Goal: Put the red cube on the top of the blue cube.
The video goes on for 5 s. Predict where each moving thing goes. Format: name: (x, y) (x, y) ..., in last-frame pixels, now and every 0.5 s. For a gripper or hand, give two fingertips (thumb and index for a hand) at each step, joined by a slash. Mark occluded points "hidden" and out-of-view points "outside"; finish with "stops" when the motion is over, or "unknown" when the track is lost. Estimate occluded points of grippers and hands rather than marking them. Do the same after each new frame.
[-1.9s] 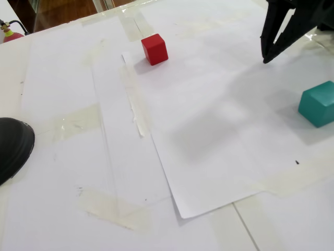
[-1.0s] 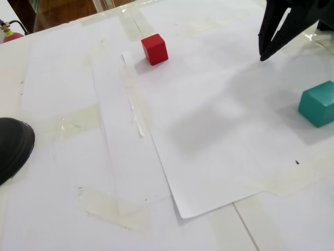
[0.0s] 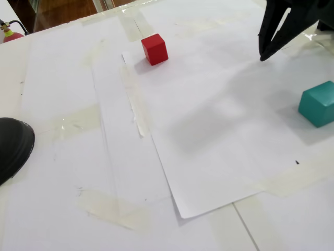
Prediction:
black gripper: (260, 56)/(262, 60) (264, 41)/(265, 45) (255, 2)/(257, 6) outside outside (173, 1)/(175, 5) (168, 7)/(171, 11) (161, 15)/(164, 19) (159, 21)/(162, 26) (155, 29)/(160, 34) (151, 26)/(165, 39)

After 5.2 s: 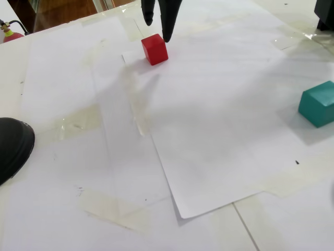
red cube: (155, 50) (155, 50) (155, 50) (155, 51) (155, 51) (155, 51) (156, 51) (158, 50) (168, 38) (180, 3) hidden
black gripper: (149, 25)/(166, 41) (138, 24)/(157, 42) (147, 35)/(163, 52) (147, 46)/(164, 63) (148, 48)/(164, 65) (149, 49)/(164, 64) (149, 49)/(163, 64) (151, 48)/(164, 63) (161, 36)/(175, 50) (173, 1)/(186, 15) outside

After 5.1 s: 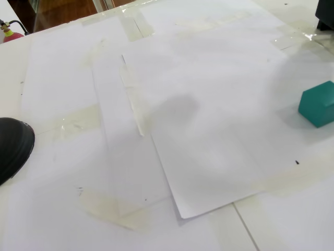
red cube: hidden hidden (311, 14) (323, 25) (333, 39) (333, 60) (331, 72) (329, 80) stops
black gripper: outside outside (290, 10)/(329, 29) (311, 21)/(332, 41) (326, 36)/(333, 57) (317, 60)/(333, 82) (312, 71)/(333, 93) (311, 78)/(333, 100) (302, 75)/(333, 101) (292, 70)/(333, 100) outside

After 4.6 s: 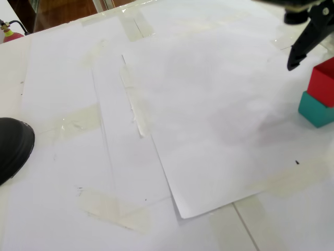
red cube: (328, 82) (328, 82) (328, 82) (328, 82) (328, 82) (327, 96) (324, 117) stops
teal cube: (320, 104) (320, 104) (320, 104) (320, 104) (320, 104) (314, 99) (279, 87) (219, 71) (159, 56) (147, 53) (147, 53)
human hand: outside outside outside outside outside (313, 71)/(286, 53) (288, 108)/(271, 81) outside outside outside outside

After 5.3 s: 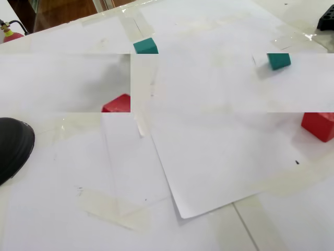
red cube: (324, 117) (324, 117) (324, 117) (324, 117) (324, 117) (324, 117) (324, 117) (320, 115) (326, 107) (312, 75) (276, 38)
black gripper: outside outside outside (303, 78)/(333, 109) (303, 94)/(333, 124) (296, 106)/(333, 135) (292, 109)/(333, 137) (291, 111)/(332, 133) (304, 109)/(333, 127) (290, 79)/(324, 93) (256, 42)/(287, 55)

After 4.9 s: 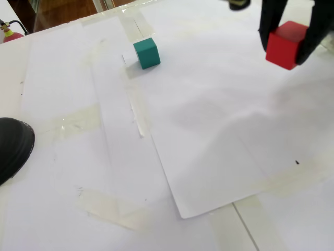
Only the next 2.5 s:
red cube: (288, 45) (230, 8) (199, 7) (176, 14) (152, 21) (145, 24)
black gripper: (266, 51)/(299, 64) (217, 8)/(237, 22) (189, 5)/(205, 20) (166, 12)/(180, 27) (143, 18)/(155, 35) (136, 20)/(148, 38)

